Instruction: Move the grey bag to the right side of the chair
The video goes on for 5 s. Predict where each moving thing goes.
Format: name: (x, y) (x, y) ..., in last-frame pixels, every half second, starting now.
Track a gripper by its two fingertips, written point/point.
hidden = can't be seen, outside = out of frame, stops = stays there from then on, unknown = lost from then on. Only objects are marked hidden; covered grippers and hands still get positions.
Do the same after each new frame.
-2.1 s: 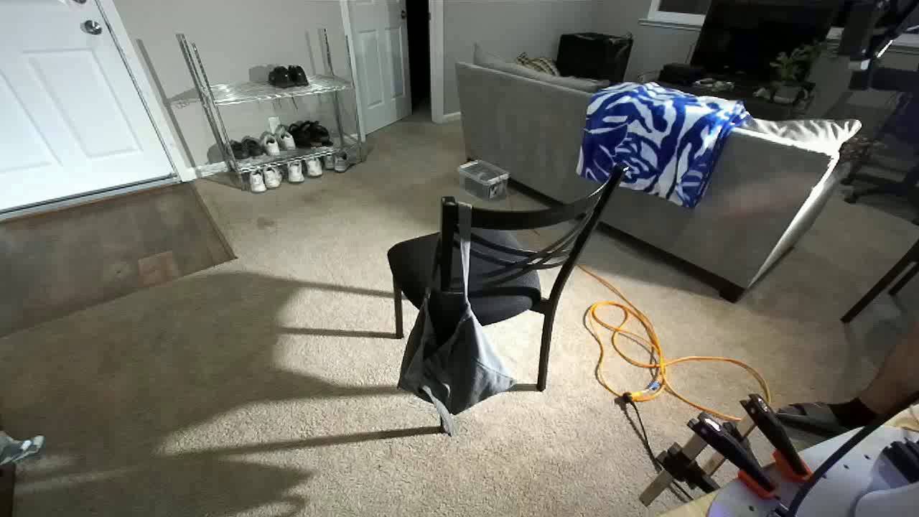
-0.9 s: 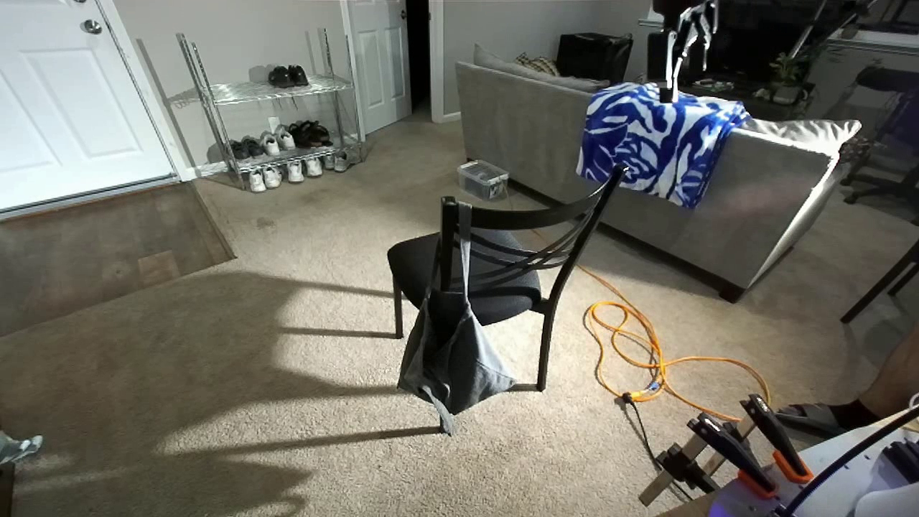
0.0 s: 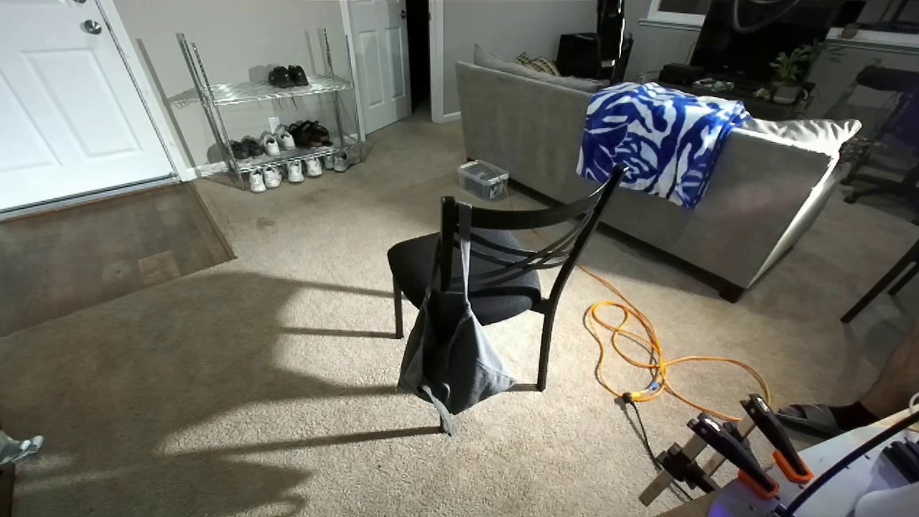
gripper: (605, 43)/(605, 76) (604, 39)/(606, 73) (564, 62)/(567, 93) (485, 134)/(494, 160) (483, 173)/(499, 194) (482, 195)/(504, 211) (481, 197)/(505, 213) (462, 188)/(484, 207) (453, 194)/(472, 214) (450, 199)/(466, 215) (453, 207)/(460, 213)

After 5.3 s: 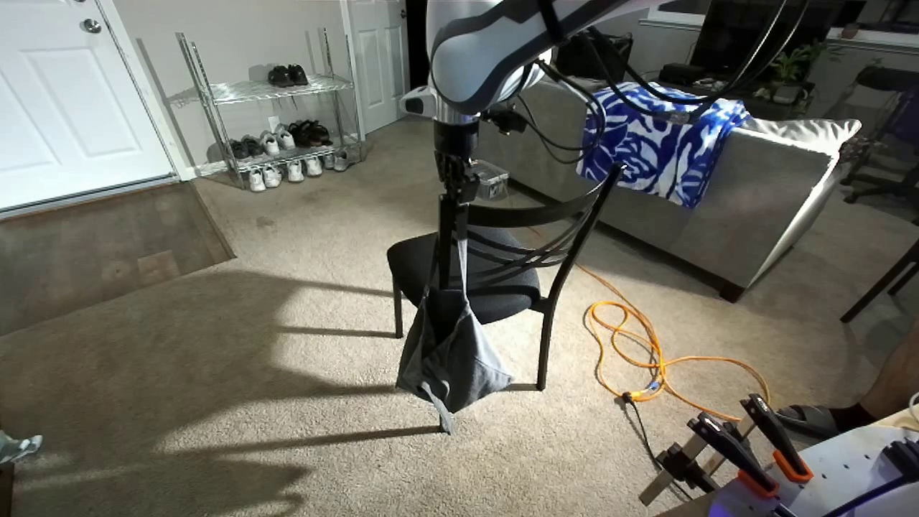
gripper: (453, 206)/(459, 213) (451, 200)/(458, 211) (443, 176)/(460, 201) (459, 190)/(476, 213) (468, 191)/(484, 211) (469, 193)/(484, 213) (464, 196)/(477, 216) (457, 199)/(470, 219) (452, 199)/(464, 219) (453, 200)/(464, 217) (455, 207)/(460, 214)

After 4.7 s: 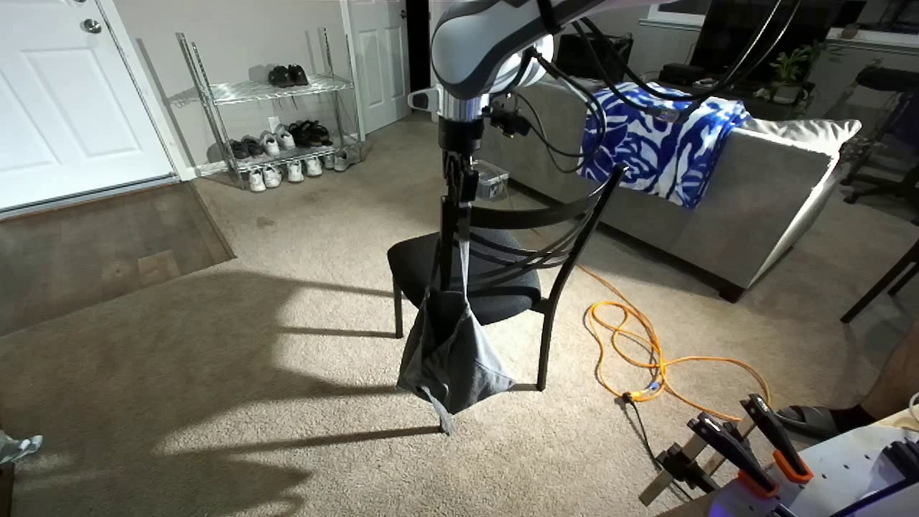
gripper: (454, 204)/(462, 217) (456, 207)/(460, 214) (451, 192)/(458, 205) (458, 181)/(470, 201) (474, 187)/(486, 205) (473, 196)/(486, 213) (470, 203)/(484, 220) (466, 201)/(483, 219) (459, 197)/(475, 216) (454, 198)/(467, 216) (455, 204)/(461, 212)

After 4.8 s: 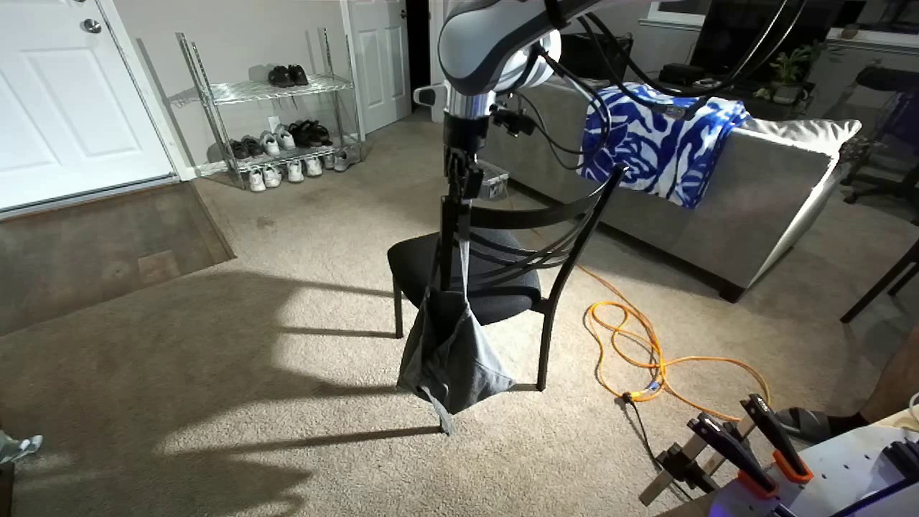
gripper: (455, 202)/(463, 214) (457, 206)/(460, 211) (453, 181)/(454, 182) (443, 112)/(444, 115) (484, 157)/(491, 172) (477, 191)/(487, 212) (464, 192)/(473, 213) (455, 200)/(461, 215) (454, 204)/(457, 211) (454, 194)/(458, 204) (476, 178)/(487, 195)

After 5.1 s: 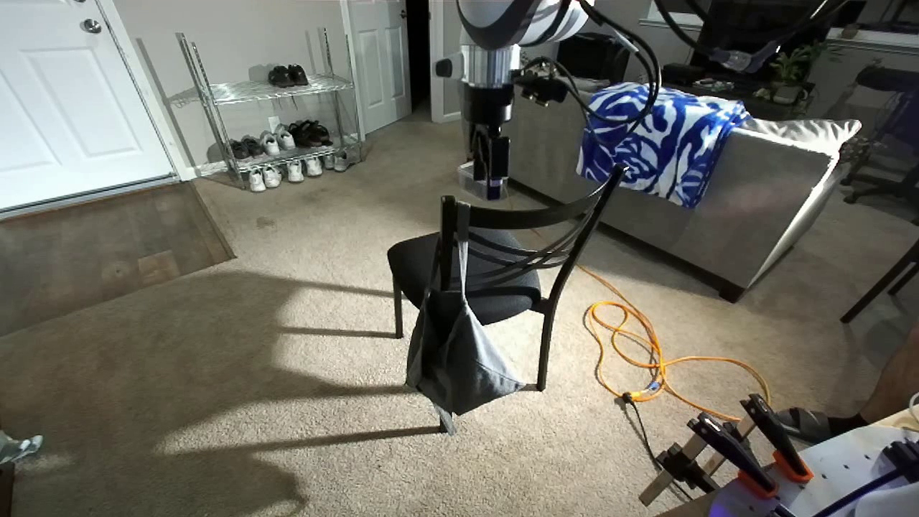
gripper: (480, 180)/(492, 198) (485, 192)/(497, 210) (470, 184)/(484, 204) (464, 190)/(477, 210) (465, 202)/(473, 213) (467, 207)/(470, 211) (457, 183)/(459, 188) (441, 136)/(443, 141) (463, 163)/(469, 174) (473, 187)/(485, 205) (470, 190)/(483, 209)

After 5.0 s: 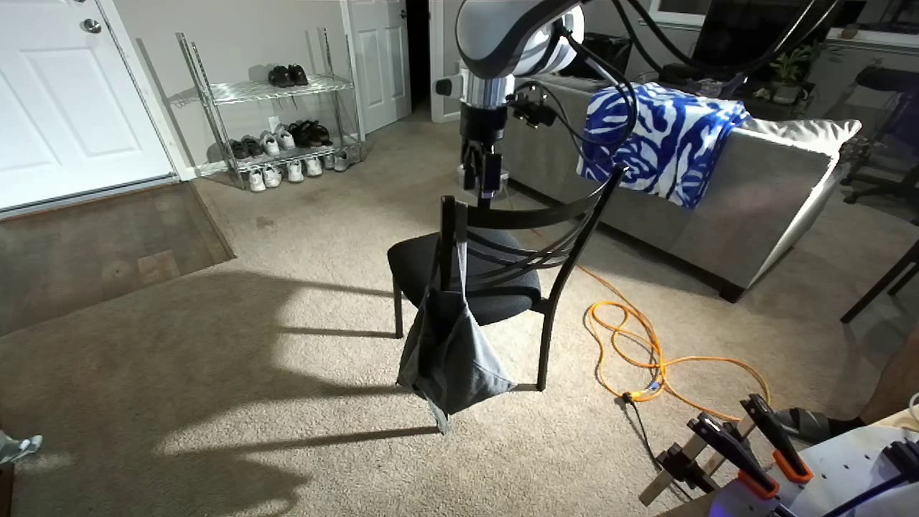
grey tote bag: (451, 350) (451, 350) (451, 350) (452, 349) (452, 340) (447, 335) (440, 330) (457, 356) (537, 355) (551, 312) (531, 313)
gripper: (470, 190)/(483, 209) (464, 193)/(476, 212) (462, 203)/(469, 215) (459, 203)/(461, 207) (459, 195)/(460, 197) (447, 130)/(447, 131) (444, 148)/(444, 149) (468, 168)/(469, 169) (555, 135)/(558, 134) (588, 121)/(590, 121) (616, 116)/(618, 116)

